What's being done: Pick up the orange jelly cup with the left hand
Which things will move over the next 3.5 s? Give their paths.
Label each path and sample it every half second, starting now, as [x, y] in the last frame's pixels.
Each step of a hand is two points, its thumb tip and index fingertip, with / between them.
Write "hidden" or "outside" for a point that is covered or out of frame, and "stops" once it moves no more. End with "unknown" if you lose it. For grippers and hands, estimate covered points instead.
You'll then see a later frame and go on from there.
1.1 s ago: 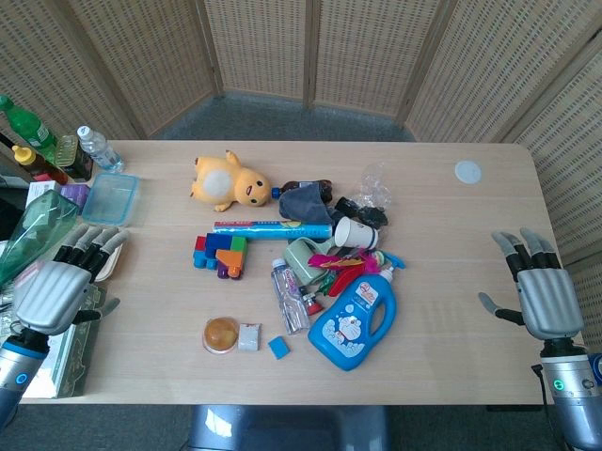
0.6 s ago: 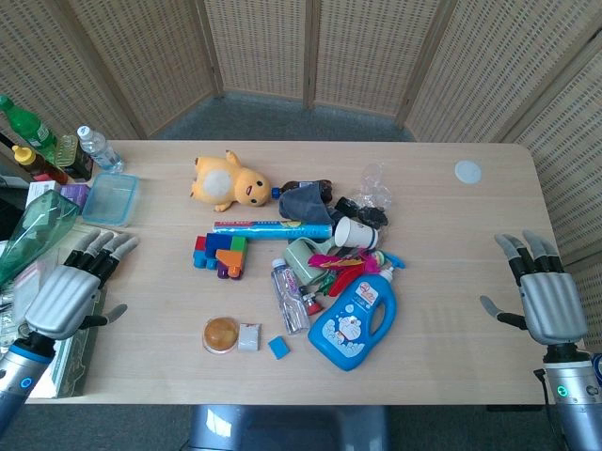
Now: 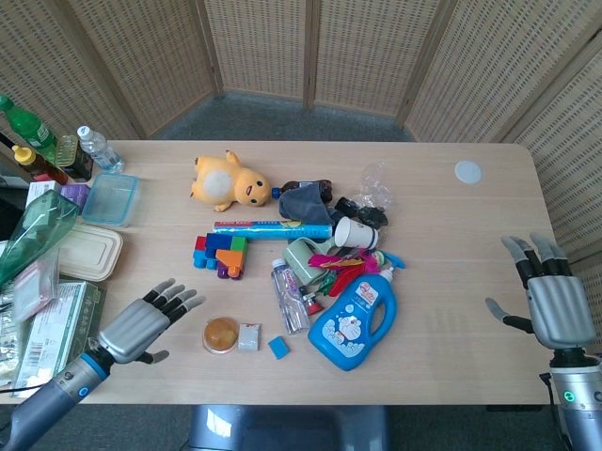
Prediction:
orange jelly cup: [220, 335] [220, 335] [220, 335] [219, 335] [216, 335] [214, 333] [209, 314] [201, 279]
left robot hand: [167, 353]/[203, 299] [182, 362]/[219, 317] [202, 362]/[239, 321] [215, 356]/[248, 319] [217, 351]/[236, 327] [216, 349]/[233, 328] [212, 330]/[225, 307] [208, 296]/[219, 272]
right robot hand: [487, 301]/[504, 239] [498, 304]/[518, 242] [507, 305]/[529, 242] [513, 305]/[537, 242] [511, 303]/[534, 241] [508, 302]/[530, 240] stops

